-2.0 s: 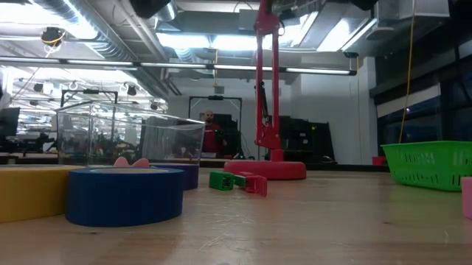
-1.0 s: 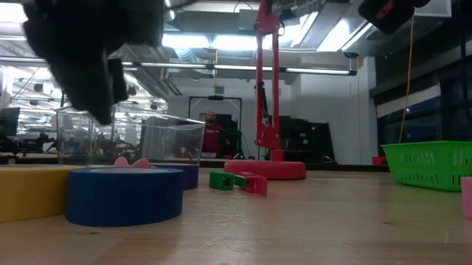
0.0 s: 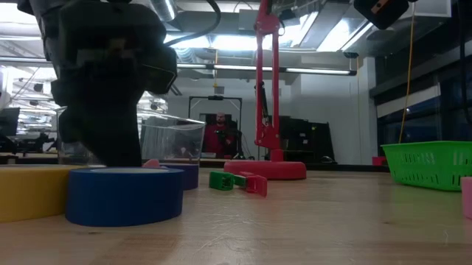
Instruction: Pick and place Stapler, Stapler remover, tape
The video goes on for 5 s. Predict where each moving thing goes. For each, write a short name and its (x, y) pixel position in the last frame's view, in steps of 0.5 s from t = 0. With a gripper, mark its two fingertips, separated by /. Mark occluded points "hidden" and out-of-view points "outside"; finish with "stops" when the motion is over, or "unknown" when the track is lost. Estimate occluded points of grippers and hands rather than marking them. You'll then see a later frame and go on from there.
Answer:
pink staple remover: (142, 175) (150, 175) (188, 148) (242, 113) (261, 94) (267, 86) (274, 79) (292, 76) (324, 65) (412, 18) (439, 50)
robot's left gripper: (132, 178)/(137, 173) (148, 171)/(148, 171) (193, 139)/(193, 139) (234, 107)/(234, 107) (247, 92)/(247, 92) (251, 86)/(251, 86) (257, 72)/(257, 72) (260, 75)/(264, 70) (263, 79)/(271, 68) stops
robot's right gripper: outside outside outside outside/(326, 4) (274, 42)/(281, 69) (262, 69)/(274, 89) (263, 71)/(269, 83) (269, 81)/(272, 86) (329, 49)/(328, 56) outside outside

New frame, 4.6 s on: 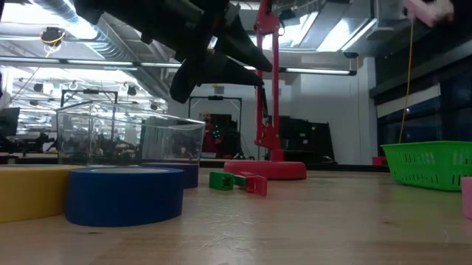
pink staple remover: (429, 9) (442, 60) (455, 111) hidden hidden hidden hidden hidden hidden hidden hidden
robot's left gripper: (262, 80)/(271, 69) (262, 80)/(271, 69) (262, 80)/(270, 69) (262, 80)/(270, 69) (261, 80)/(270, 69) (265, 80)/(273, 67) (256, 87)/(261, 73) (170, 72)/(170, 61) (87, 85)/(85, 77) (118, 87)/(116, 81) (164, 88)/(164, 84)
robot's right gripper: outside/(451, 8) outside outside outside outside (402, 8)/(388, 39) outside (349, 5)/(333, 30) (381, 1)/(352, 37) (385, 39)/(368, 70) (379, 33)/(359, 61)

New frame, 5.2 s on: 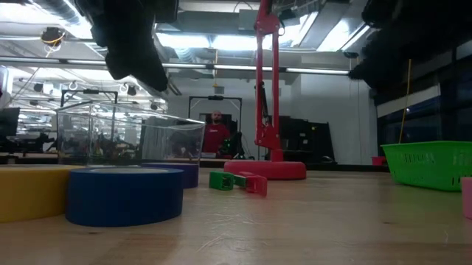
purple tape roll: (170, 176) (170, 176) (170, 176) (170, 176) (170, 176) (170, 176) (170, 176) (170, 176) (170, 176) (167, 177) (177, 107)
robot's left gripper: (165, 88)/(165, 85) (159, 87)/(160, 82) (158, 87)/(159, 82) (152, 86)/(153, 80) (143, 85)/(143, 79) (147, 83)/(145, 77) (170, 74)/(168, 70) (173, 101)/(168, 96) (169, 161)/(155, 163) (172, 186)/(159, 190) (180, 127)/(177, 126)
robot's right gripper: (364, 52)/(351, 74) (397, 47)/(373, 67) (418, 24)/(388, 42) (411, 25)/(385, 40) (395, 49)/(376, 60) stops

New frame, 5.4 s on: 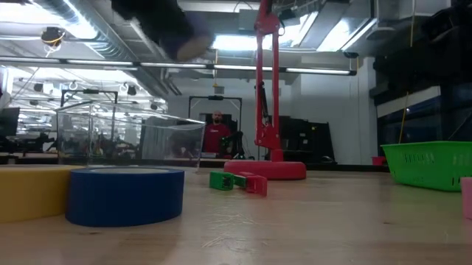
purple tape roll: (187, 38) (165, 29) (160, 60) (162, 97) (163, 134) (165, 147) (167, 155) (161, 158) (156, 162) stops
robot's left gripper: (196, 33)/(194, 30) (169, 25)/(168, 22) (174, 63)/(174, 62) (174, 104)/(175, 104) (168, 148)/(169, 148) (169, 146)/(174, 146) (169, 146)/(174, 145) (167, 145)/(173, 145) (170, 132)/(178, 132) (176, 102)/(182, 99) (170, 72)/(167, 62)

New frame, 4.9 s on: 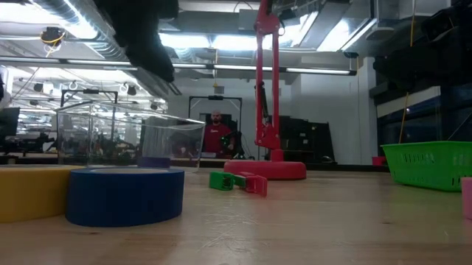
yellow tape roll: (28, 194) (28, 194) (28, 194) (28, 193) (27, 192) (54, 156) (104, 108) (153, 73) (159, 73) (158, 98) (157, 122)
blue tape roll: (125, 197) (125, 197) (125, 197) (125, 197) (125, 197) (133, 197) (139, 198) stops
robot's left gripper: (172, 80)/(172, 72) (154, 40)/(133, 17) (76, 69)/outside (47, 159)/outside (5, 207)/outside (6, 170)/outside (109, 109)/(102, 106) (163, 68)/(161, 65) (165, 74)/(164, 72) (159, 106)/(159, 105) (159, 128)/(157, 129)

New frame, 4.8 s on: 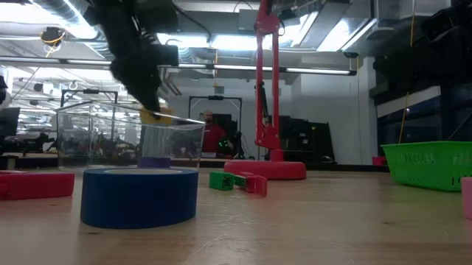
yellow tape roll: (156, 116) (158, 131) (160, 146) (161, 152) stops
blue tape roll: (139, 198) (139, 198) (139, 198) (139, 198) (139, 198) (139, 198) (139, 198) (139, 198) (139, 198) (134, 198) (134, 155)
robot's left gripper: (160, 119)/(159, 119) (162, 136)/(161, 136) (161, 139)/(160, 139) (162, 136)/(160, 137) (165, 120)/(163, 122) (170, 87)/(166, 87) (155, 57)/(139, 53) (118, 37)/(75, 24) (116, 72)/(45, 60) (131, 205)/(60, 222) (92, 201)/(76, 204)

